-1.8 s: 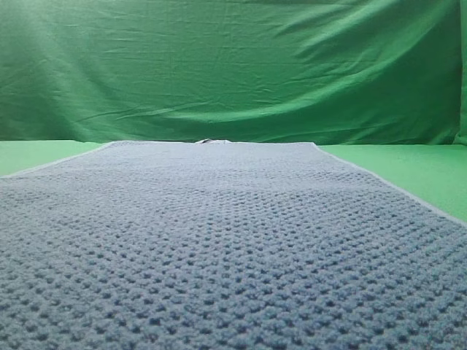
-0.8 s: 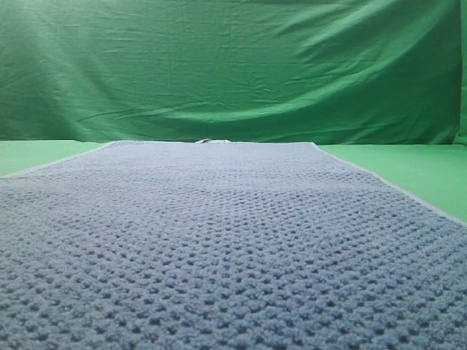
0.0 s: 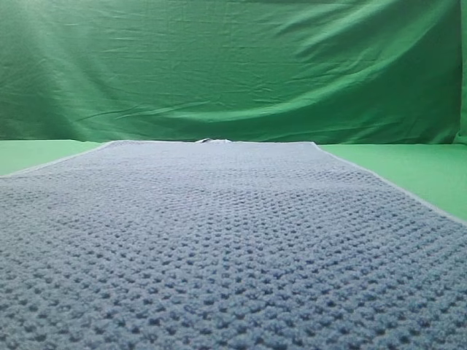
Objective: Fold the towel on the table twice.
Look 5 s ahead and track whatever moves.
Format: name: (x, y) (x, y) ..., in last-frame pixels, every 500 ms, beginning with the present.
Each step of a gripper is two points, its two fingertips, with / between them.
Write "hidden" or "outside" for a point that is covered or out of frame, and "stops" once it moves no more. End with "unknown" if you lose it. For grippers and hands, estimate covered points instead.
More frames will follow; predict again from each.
blue knitted towel: (229, 244) (229, 244) (229, 244) (229, 244) (229, 244) (229, 244) (229, 244) (229, 244) (229, 244) (229, 243) (225, 216)
left gripper: outside outside outside outside outside (0, 121)/(9, 121) (0, 128)/(38, 127) (7, 150)/(71, 149) (13, 167)/(78, 167) (35, 171)/(78, 172) (62, 171)/(77, 173)
right gripper: outside outside outside outside (396, 71)/(409, 74) (367, 112)/(386, 112) (323, 144)/(373, 142) (306, 158)/(379, 154) (305, 173)/(376, 170) (311, 174)/(355, 172) (319, 174)/(332, 171)

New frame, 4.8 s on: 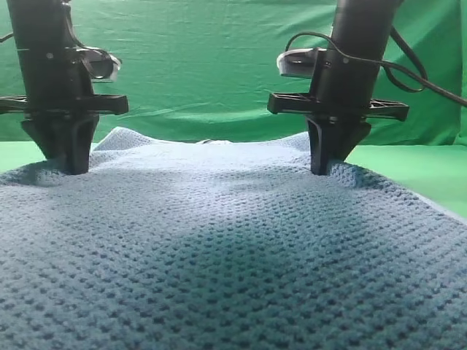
blue knitted towel: (229, 241) (216, 163) (202, 84) (226, 73) (234, 76) (232, 76) (224, 78) (233, 87) (233, 116) (233, 146) (231, 168)
left gripper: (62, 171)/(77, 173) outside outside outside outside outside outside outside outside (51, 104)/(65, 103) (49, 116)/(67, 118)
right gripper: (319, 174)/(332, 171) outside outside outside outside outside outside outside outside (370, 93)/(383, 93) (366, 117)/(386, 115)

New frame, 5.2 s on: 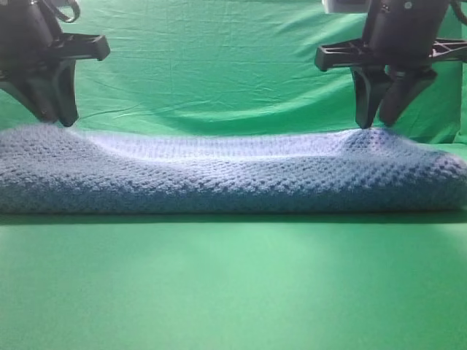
left gripper: (48, 122)/(69, 125) (35, 33)/(78, 30) outside outside outside outside outside outside outside outside outside
right gripper: (364, 128)/(387, 125) (379, 34)/(415, 30) outside outside outside outside outside outside outside outside outside

